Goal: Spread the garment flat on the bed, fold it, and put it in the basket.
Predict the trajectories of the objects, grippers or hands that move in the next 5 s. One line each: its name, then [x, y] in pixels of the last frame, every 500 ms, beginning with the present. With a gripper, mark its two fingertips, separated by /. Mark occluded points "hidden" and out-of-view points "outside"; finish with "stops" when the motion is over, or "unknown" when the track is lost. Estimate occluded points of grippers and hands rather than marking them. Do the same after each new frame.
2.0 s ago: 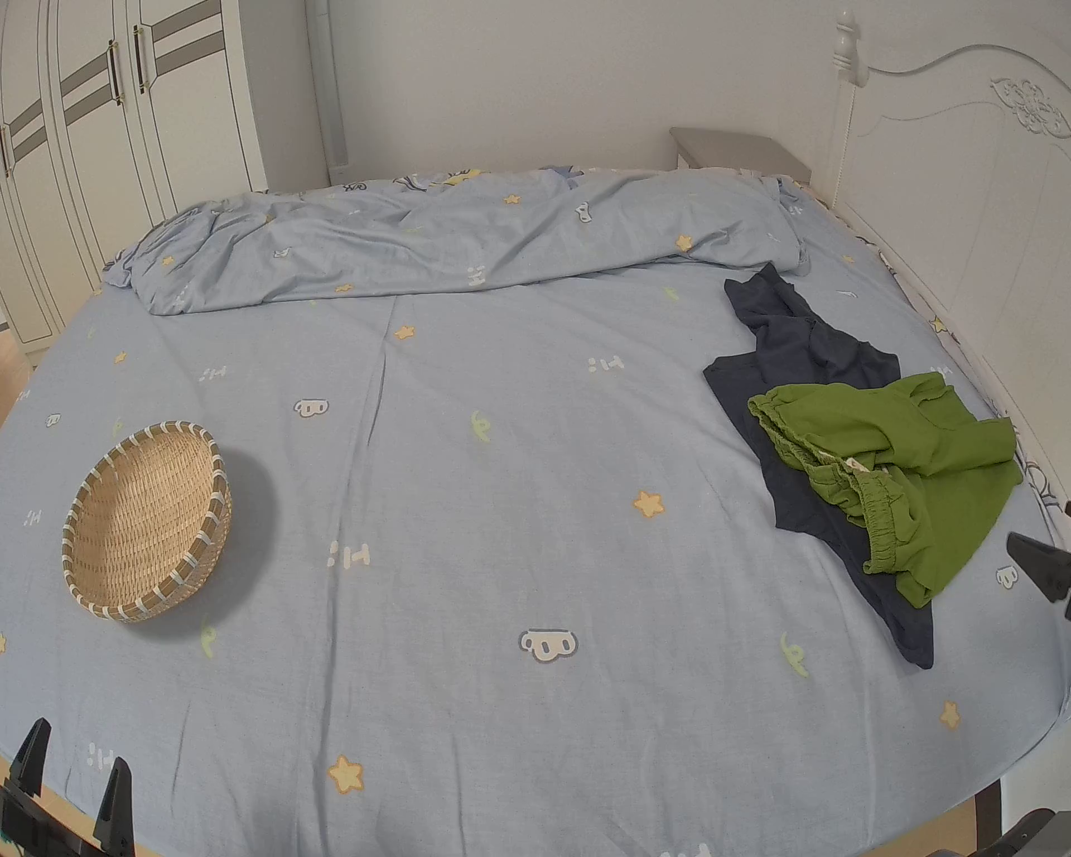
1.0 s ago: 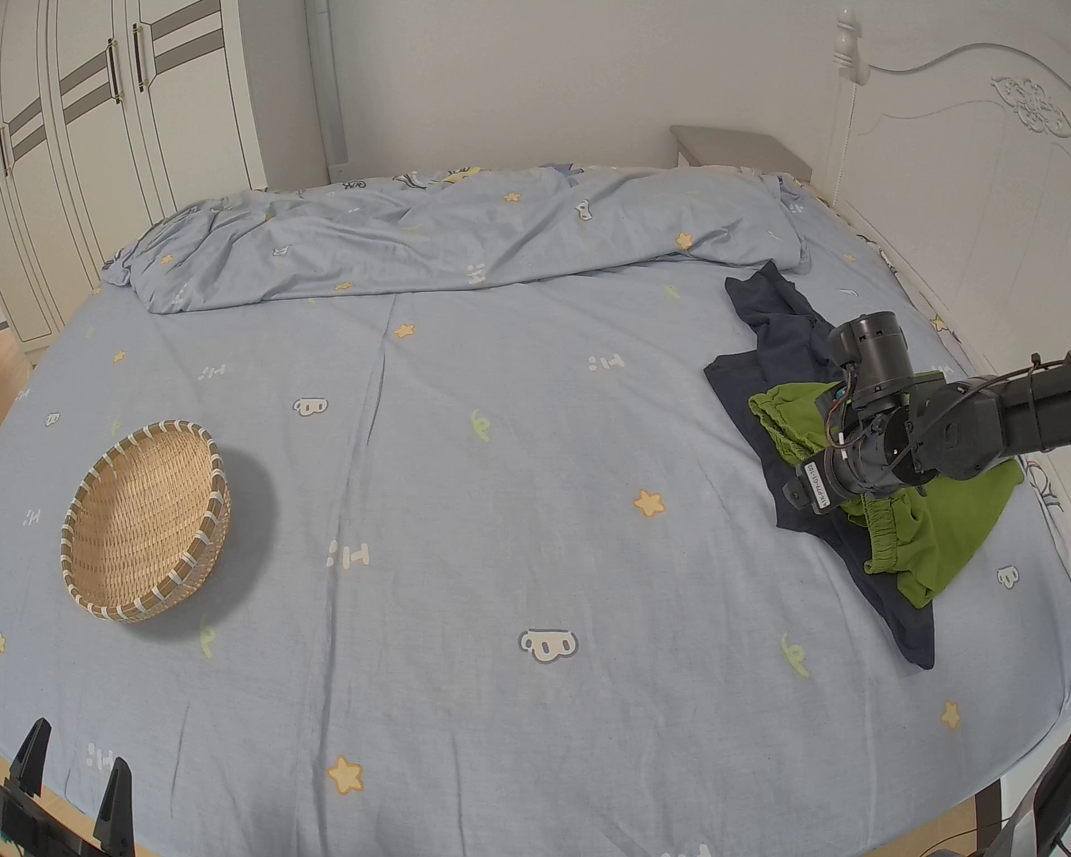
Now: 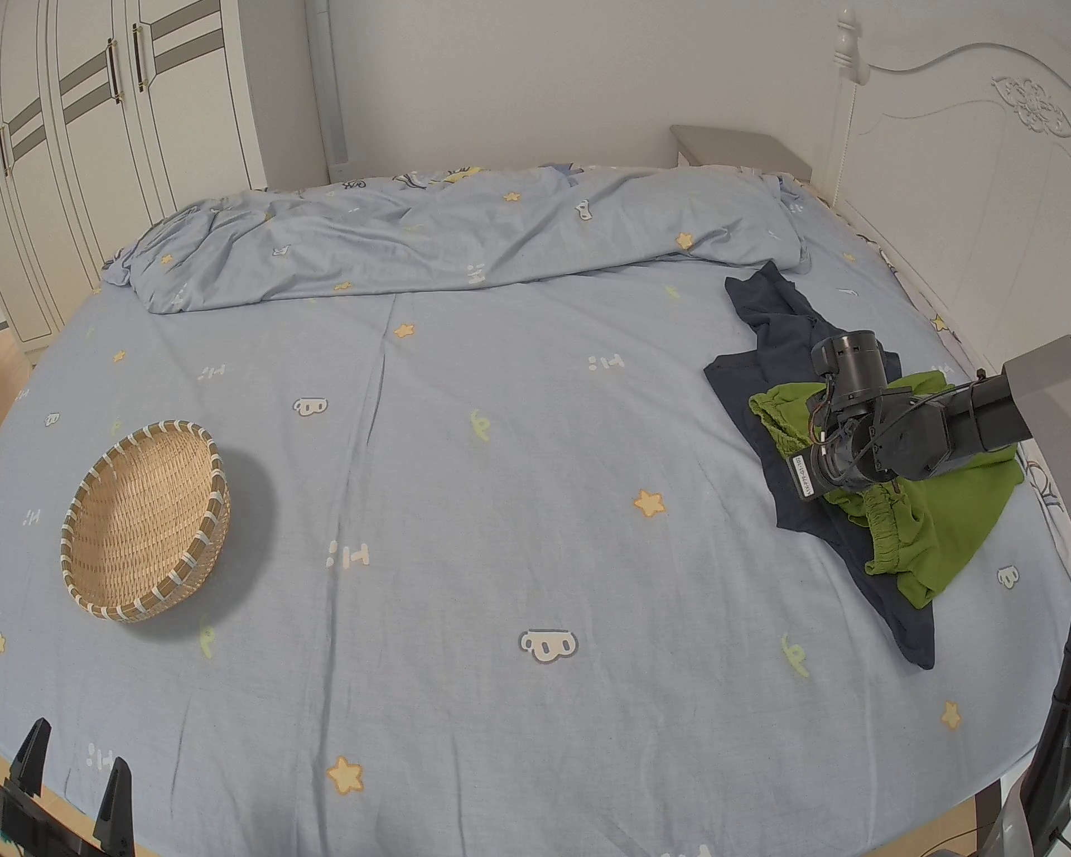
green drawstring shorts: [905, 467] [902, 467] [837, 476] [725, 518] [645, 565] [626, 590] stops
robot's left gripper: [48, 718]/[124, 759] [48, 718]/[124, 759] [48, 718]/[124, 759] [48, 718]/[124, 759] [48, 718]/[124, 759] [48, 718]/[124, 759] [48, 718]/[125, 760] [47, 717]/[126, 760] outside/[33, 709] [169, 659]/[226, 739] [386, 742]/[443, 828]
robot's right gripper: [816, 463]/[823, 460] [809, 449]/[817, 446] [715, 433]/[725, 432] [502, 423]/[516, 424] [480, 458]/[496, 459] [441, 504]/[552, 502] [594, 447]/[698, 465] [683, 527]/[776, 532] [709, 548]/[799, 547] [726, 550]/[813, 552] [740, 552]/[823, 556]

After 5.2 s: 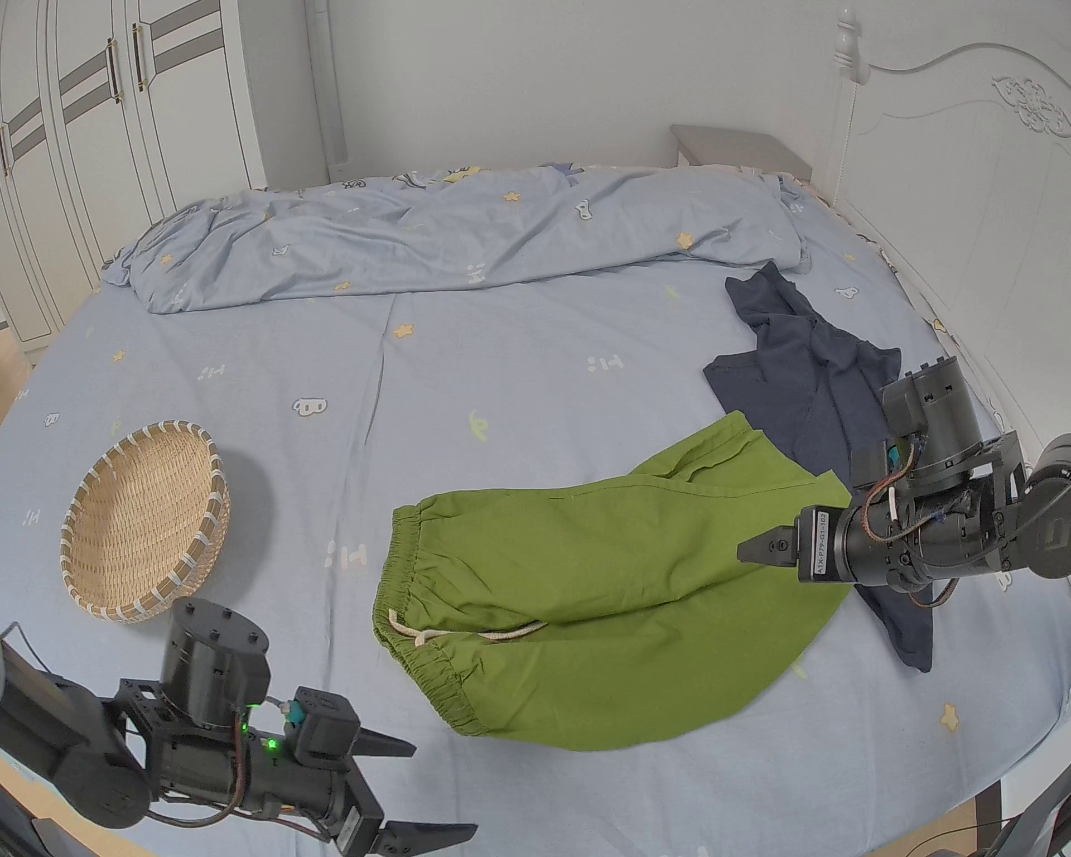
green drawstring shorts: [627, 596] [627, 596] [629, 596] [616, 602] [593, 613] [570, 623] [560, 623] stops
robot's left gripper: [412, 747]/[469, 827] [438, 720]/[497, 788] [455, 671]/[516, 737] [490, 701]/[495, 707] [456, 709]/[463, 713] [364, 776]/[371, 781] [332, 747]/[338, 751] [325, 728]/[330, 732] stops
robot's right gripper: [742, 552]/[824, 557] [743, 553]/[825, 558] [746, 550]/[828, 556] [746, 553]/[828, 559] [745, 555]/[826, 561] [755, 556]/[833, 566] [831, 579]/[879, 590] [817, 643]/[852, 653] [812, 642]/[839, 657] [810, 641]/[833, 656] [839, 644]/[840, 645]

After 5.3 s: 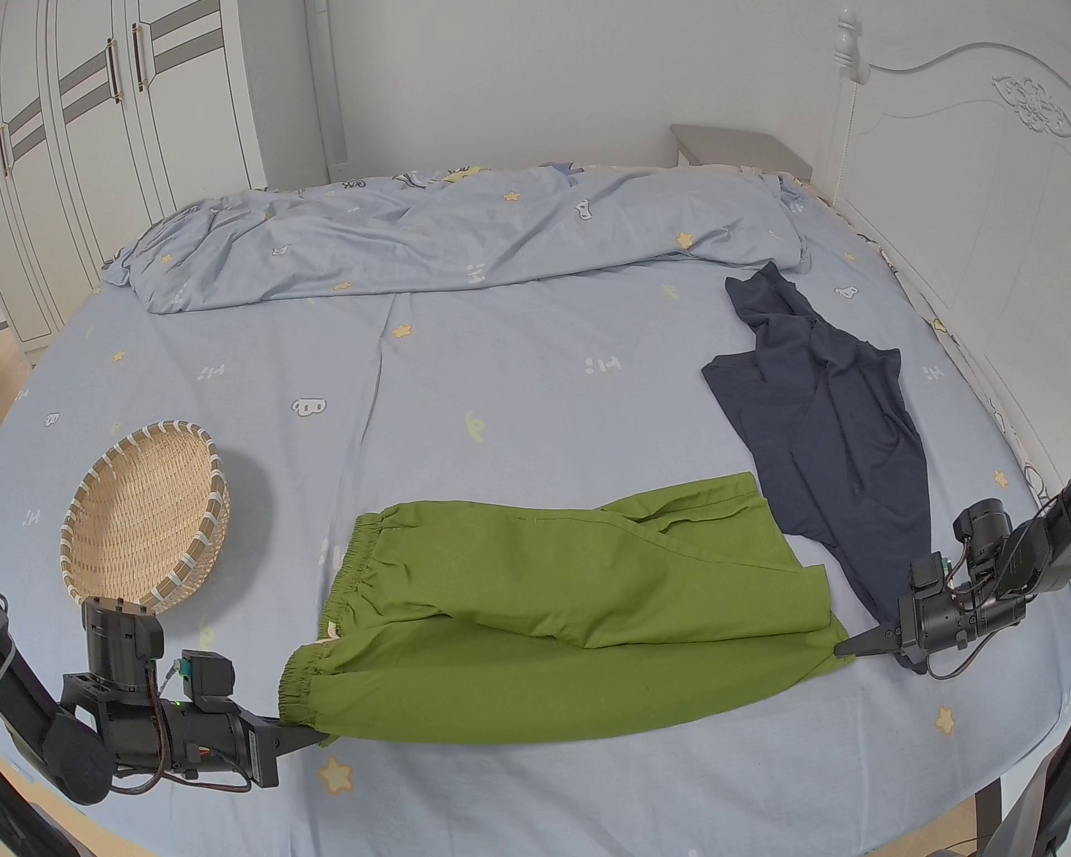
green drawstring shorts: [557, 616] [549, 656] [537, 698] [542, 705] stops
robot's left gripper: [318, 724]/[324, 727] [288, 759]/[294, 762] [272, 787]/[278, 791] [269, 796]/[279, 802] [245, 771]/[301, 801] [190, 644]/[238, 650] [266, 519]/[322, 494] [335, 540]/[394, 519] [351, 555]/[409, 536] [377, 559]/[382, 557] [360, 550]/[365, 548]
robot's right gripper: [837, 651]/[839, 652] [842, 697]/[844, 697] [841, 769]/[844, 768] [841, 789]/[844, 788] [823, 799]/[861, 782] [846, 729]/[888, 707] [841, 599]/[883, 591] [832, 610]/[875, 603] [829, 616]/[871, 610] [826, 627]/[869, 621] [817, 687]/[861, 677]

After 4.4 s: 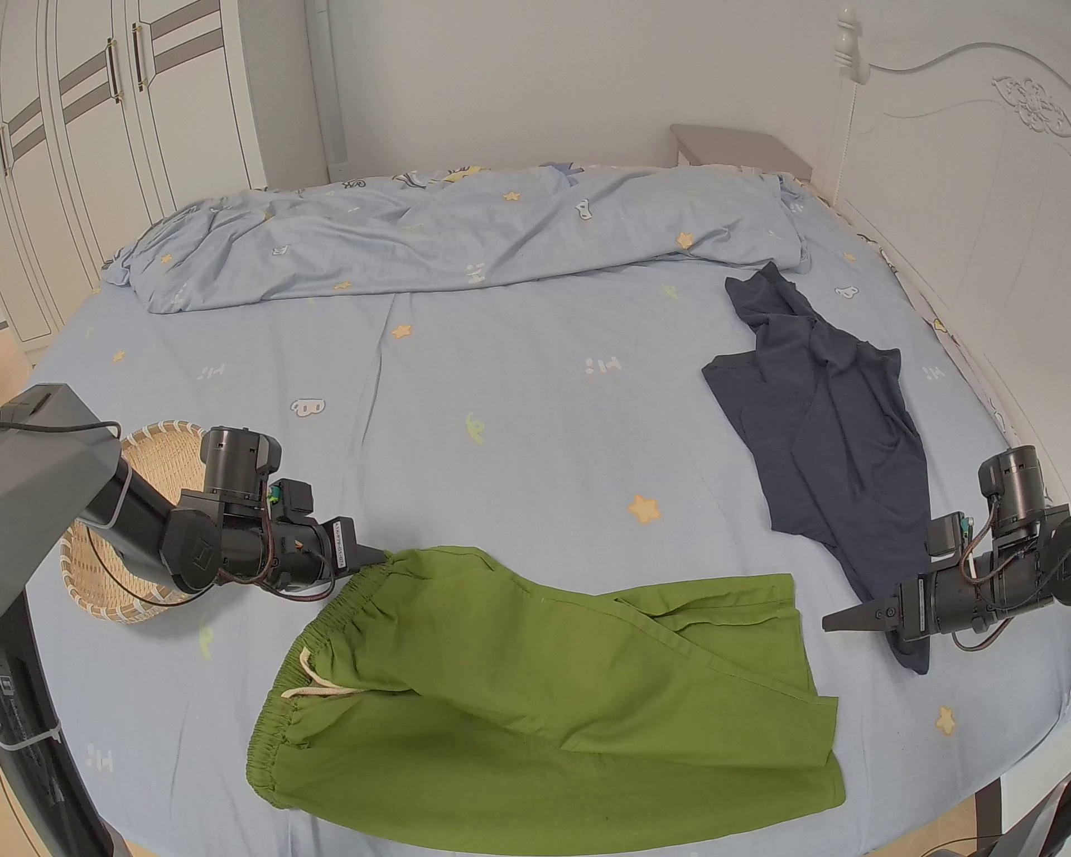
green drawstring shorts: [546, 708] [542, 706] [542, 705] [542, 705] [542, 705] [541, 702] [537, 696] [537, 674] [542, 635] [545, 620] [545, 621]
robot's left gripper: [378, 558]/[383, 556] [363, 551]/[367, 549] [358, 547]/[363, 545] [360, 546]/[365, 544] [360, 548]/[365, 547] [360, 549]/[365, 548] [355, 543]/[360, 541] [311, 505]/[315, 503] [263, 468]/[267, 466] [268, 447]/[272, 445] [258, 436]/[263, 434]
robot's right gripper: [826, 624]/[869, 618] [822, 675]/[866, 667] [801, 720]/[846, 707] [786, 731]/[832, 718] [804, 708]/[807, 707] [811, 703]/[815, 702] [824, 675]/[828, 675] [800, 542]/[805, 541] [754, 438]/[759, 438] [726, 375]/[732, 375] [704, 375]/[710, 375]

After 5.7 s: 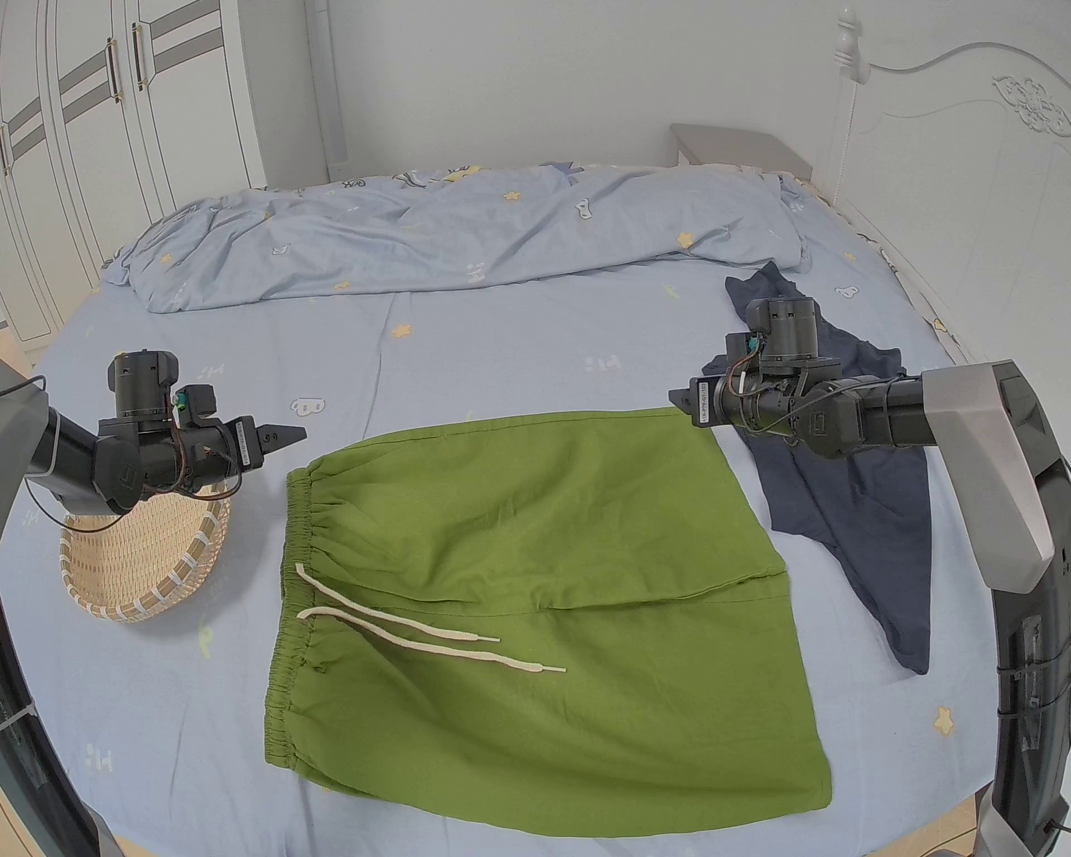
robot's left gripper: [254, 449]/[301, 433] [252, 450]/[305, 428] [252, 620]/[304, 596] [246, 752]/[290, 736] [274, 735]/[317, 721] [291, 736]/[310, 730] [280, 733]/[284, 731] [271, 743]/[275, 742] [273, 757]/[286, 756] [258, 761]/[304, 756] [230, 753]/[279, 761]
robot's right gripper: [674, 394]/[727, 388] [680, 398]/[747, 396] [743, 510]/[811, 517] [804, 587]/[863, 600] [811, 592]/[869, 604] [810, 595]/[868, 607] [807, 628]/[866, 633] [802, 761]/[863, 747] [809, 810]/[868, 793] [810, 817]/[869, 799] [810, 819]/[869, 800]

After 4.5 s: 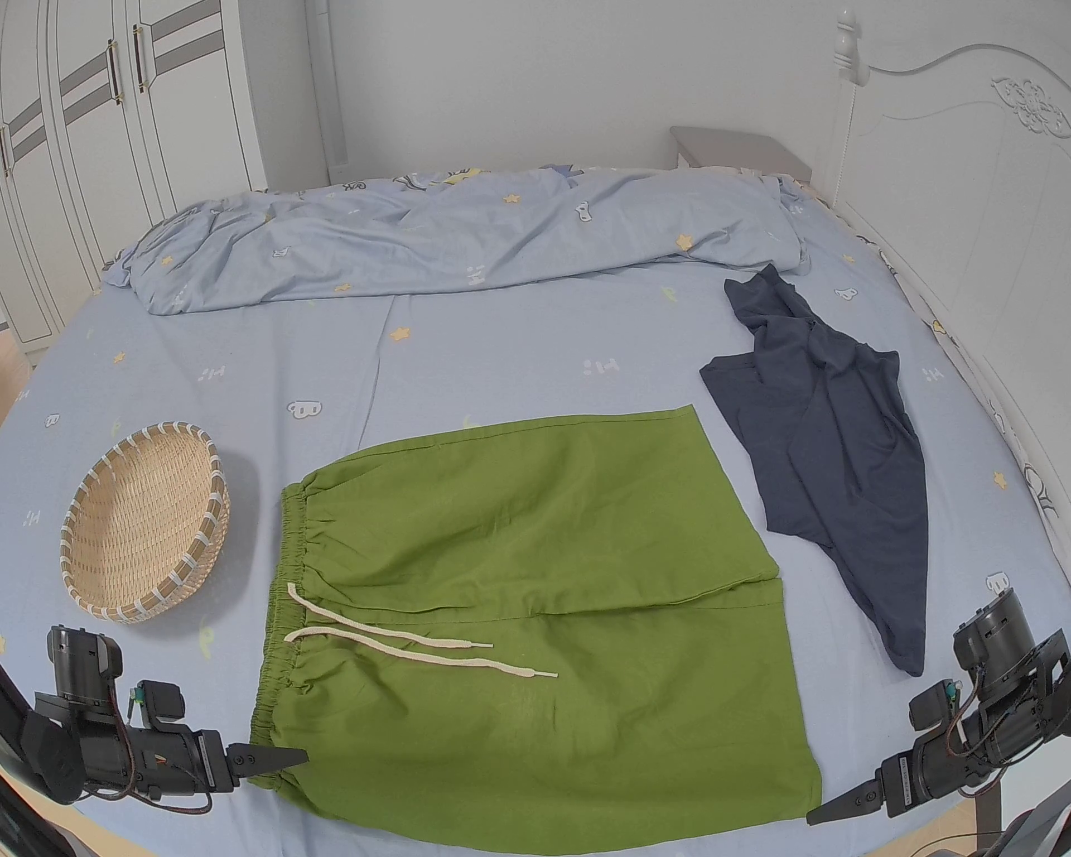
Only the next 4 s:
robot's left gripper: [258, 761]/[304, 756] [230, 753]/[279, 761] [251, 768]/[302, 787] [263, 763]/[305, 778] [273, 775]/[278, 777] [255, 765]/[260, 767] stops
robot's right gripper: [810, 817]/[869, 799] [810, 819]/[869, 800] [810, 821]/[868, 802] [809, 819]/[867, 801] [807, 824]/[866, 806] [776, 834]/[827, 816] [763, 835]/[808, 818] [749, 821]/[793, 806] [776, 825]/[780, 824]

